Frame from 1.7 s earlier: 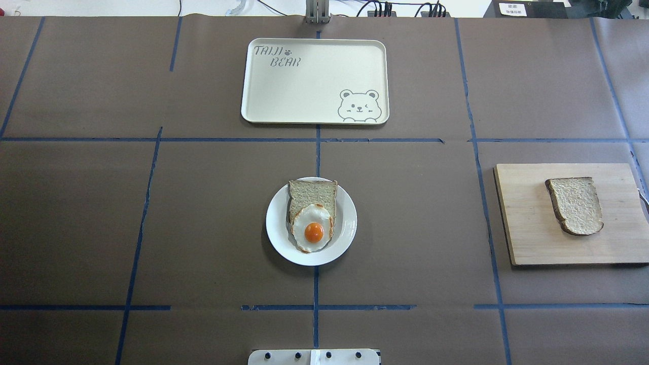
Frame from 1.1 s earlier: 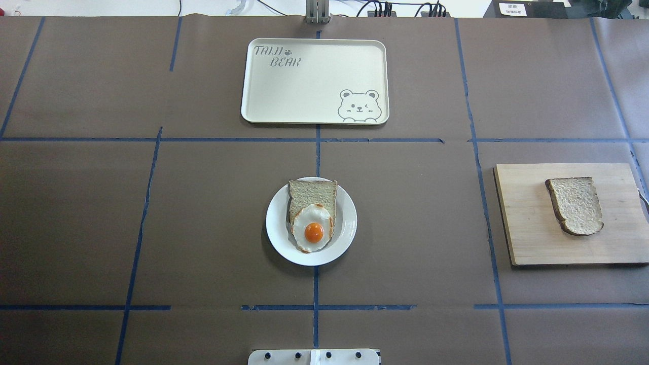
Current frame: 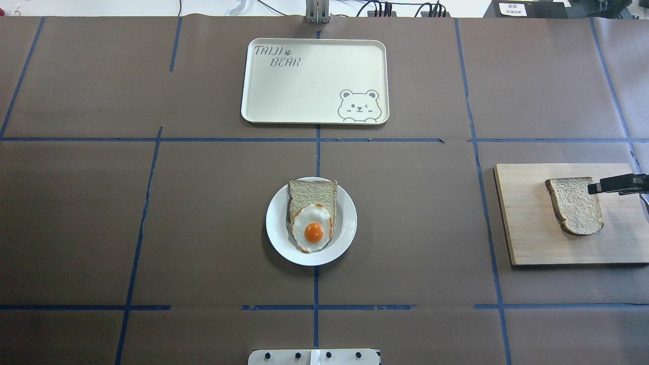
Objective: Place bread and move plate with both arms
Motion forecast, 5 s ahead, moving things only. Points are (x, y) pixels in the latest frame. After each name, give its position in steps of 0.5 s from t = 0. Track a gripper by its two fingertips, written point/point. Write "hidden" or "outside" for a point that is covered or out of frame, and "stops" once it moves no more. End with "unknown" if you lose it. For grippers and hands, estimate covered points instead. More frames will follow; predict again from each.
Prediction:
bread slice with dark crust: (575, 206) (575, 206) (575, 206) (575, 206) (573, 206) (562, 202) (537, 185) (513, 169) (435, 151) (354, 166) (308, 197)
robot's right gripper: (589, 190)/(617, 190) (577, 198)/(604, 199) (579, 201)/(601, 202) (578, 203)/(598, 203) (579, 204)/(594, 205) (585, 205)/(587, 205) (577, 202)/(578, 202) (546, 170)/(547, 170) (459, 142)/(460, 142) (368, 164)/(369, 164) (324, 195)/(324, 195)

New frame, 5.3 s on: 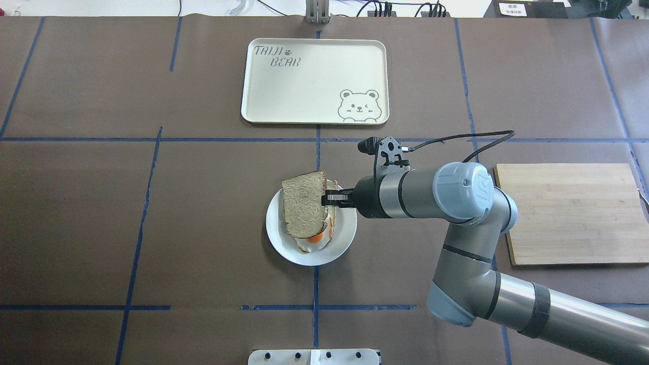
robot's left gripper: outside outside outside outside outside outside outside (96, 174)/(124, 166) (201, 211)/(226, 198) (260, 237)/(279, 222) (270, 238)/(286, 225)
robot's right gripper: (323, 201)/(323, 201) (331, 208)/(332, 208) (328, 214)/(349, 215) (378, 176)/(417, 176) (496, 134)/(532, 125) (634, 144)/outside outside outside stops

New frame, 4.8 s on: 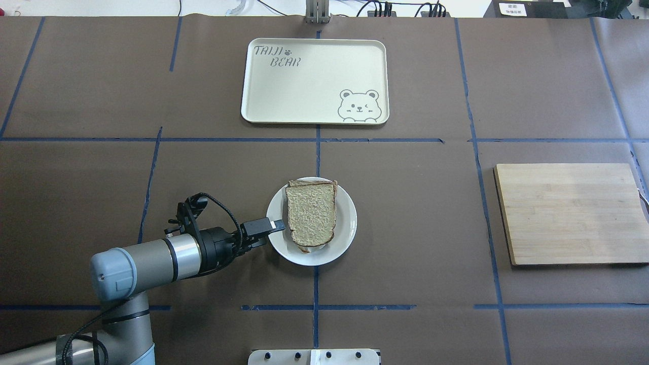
bread slice with dark crust: (311, 214) (309, 212) (309, 208) (314, 202) (310, 179) (297, 125) (305, 83) (311, 59) stops
round white plate: (311, 221) (314, 220) (318, 220) (320, 217) (316, 196) (305, 143) (315, 97) (323, 72) (317, 71) stops
bread slice with light crust: (312, 208) (315, 207) (319, 206) (321, 204) (317, 183) (304, 130) (312, 86) (318, 63) stops
fried egg: (312, 228) (315, 227) (318, 226) (321, 223) (318, 201) (309, 147) (318, 102) (322, 77) stops
robot's left gripper: (265, 238)/(283, 224) (276, 236)/(291, 225) (287, 231)/(290, 228) (287, 229)/(288, 229) (285, 212)/(286, 211) (276, 154)/(276, 153) (292, 106)/(293, 104) (298, 89)/(299, 86) (265, 88)/(280, 63) (184, 107)/(211, 89) (46, 122)/(82, 129)

